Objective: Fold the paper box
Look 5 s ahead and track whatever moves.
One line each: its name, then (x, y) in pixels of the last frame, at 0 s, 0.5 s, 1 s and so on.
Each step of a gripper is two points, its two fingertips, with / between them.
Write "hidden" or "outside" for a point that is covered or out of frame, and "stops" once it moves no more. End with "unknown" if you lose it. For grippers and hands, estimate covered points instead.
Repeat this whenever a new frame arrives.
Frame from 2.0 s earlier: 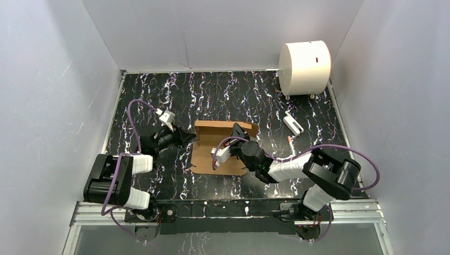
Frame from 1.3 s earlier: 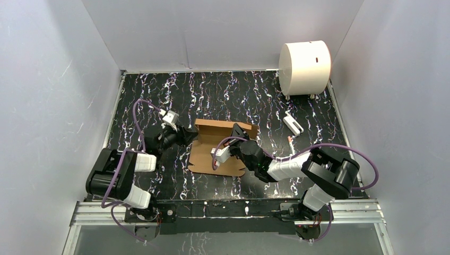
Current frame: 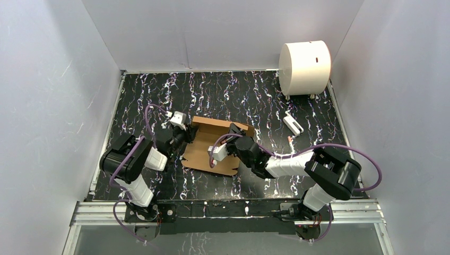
robot's left gripper: (195, 125)/(197, 126) (192, 123)/(193, 123) (189, 121)/(191, 121) (187, 123)/(191, 122) (176, 128)/(188, 126) (175, 131)/(188, 127) (197, 135)/(206, 131) (212, 136)/(220, 132) (225, 135)/(234, 132) (232, 132)/(238, 130) (235, 128)/(239, 127)
robot's right gripper: (231, 125)/(231, 125) (227, 127)/(227, 127) (225, 127)/(225, 127) (224, 127)/(224, 127) (224, 135)/(224, 124) (223, 137)/(228, 118) (241, 135)/(255, 119) (247, 137)/(260, 126) (245, 133)/(250, 128) (246, 133)/(247, 132) (246, 134)/(246, 134)

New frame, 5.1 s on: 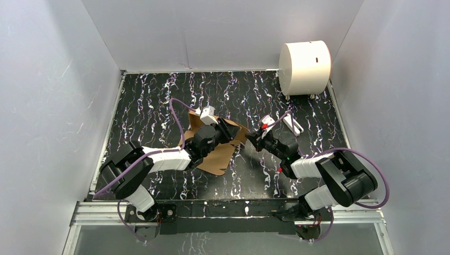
robot's left gripper: (235, 127)/(239, 126) (235, 127)/(235, 127) (234, 127)/(234, 127) (235, 127)/(235, 127) (233, 126)/(233, 126) (225, 133)/(229, 137) (224, 137)/(234, 146) (225, 136)/(236, 146) (226, 133)/(233, 139) (227, 135)/(228, 136) (228, 139)/(228, 139)

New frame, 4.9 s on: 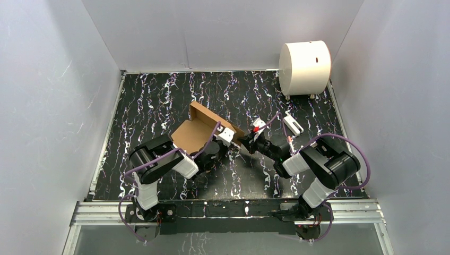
brown cardboard box: (206, 137) (204, 139) (203, 140) (201, 140) (199, 141) (198, 140) (198, 140) (198, 139) (197, 139) (191, 137) (190, 138)
robot's left gripper: (228, 139)/(228, 139) (226, 140)/(226, 140) (225, 139)/(225, 139) (225, 139)/(225, 139) (222, 140)/(223, 141) (214, 137)/(220, 140) (203, 129)/(211, 129) (206, 128)/(210, 125) (207, 123)/(208, 121) (205, 122)/(205, 122) (206, 126)/(206, 126)
robot's right gripper: (239, 137)/(239, 137) (237, 134)/(242, 128) (244, 133)/(248, 128) (230, 136)/(233, 132) (227, 138)/(230, 133) (228, 141)/(231, 136) (228, 143)/(231, 137) (227, 144)/(230, 138) (226, 145)/(229, 138) (221, 147)/(225, 138) (216, 145)/(221, 136)

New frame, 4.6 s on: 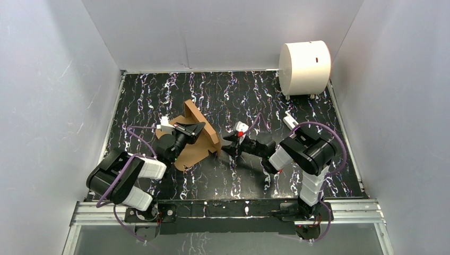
brown cardboard box: (190, 137) (190, 138) (190, 138) (188, 136) (187, 137) (187, 137) (189, 140) (192, 145) (199, 143) stops
robot's left gripper: (205, 123)/(205, 123) (205, 126)/(205, 126) (205, 126)/(205, 126) (203, 127)/(203, 127) (193, 131)/(195, 126) (182, 133)/(190, 127) (180, 138)/(189, 131) (183, 138)/(192, 132) (196, 138)/(206, 136) (207, 141)/(220, 147) (215, 141)/(228, 151)
robot's right gripper: (219, 147)/(223, 137) (217, 145)/(222, 135) (216, 155)/(221, 142) (214, 151)/(222, 138) (208, 164)/(222, 150) (193, 162)/(211, 151) (206, 154)/(213, 151) (223, 142)/(223, 142) (230, 135)/(230, 135) stops

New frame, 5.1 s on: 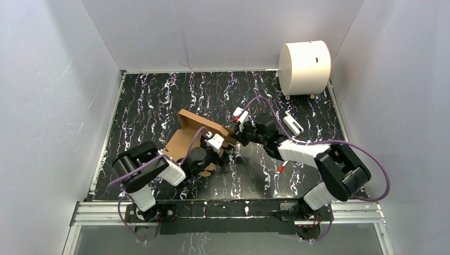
robot's left gripper: (216, 140)/(229, 150) (212, 138)/(224, 144) (214, 140)/(220, 141) (215, 139)/(220, 140) (216, 139)/(221, 139) (210, 140)/(216, 140) (202, 129)/(210, 126) (198, 122)/(201, 115) (202, 114)/(202, 112) (203, 114)/(203, 114) (202, 116)/(202, 116)

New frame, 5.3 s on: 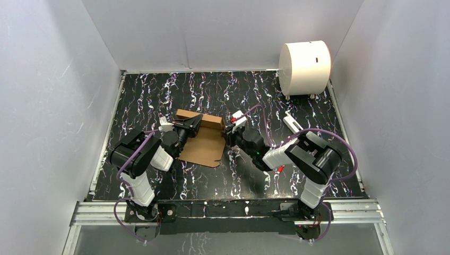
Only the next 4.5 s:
robot's right gripper: (221, 131)/(225, 129) (223, 128)/(227, 126) (219, 129)/(227, 123) (234, 124)/(242, 116) (238, 134)/(244, 128) (231, 136)/(235, 130) (225, 141)/(227, 135) (220, 138)/(223, 133) (221, 133)/(225, 129) (227, 126)/(227, 126)

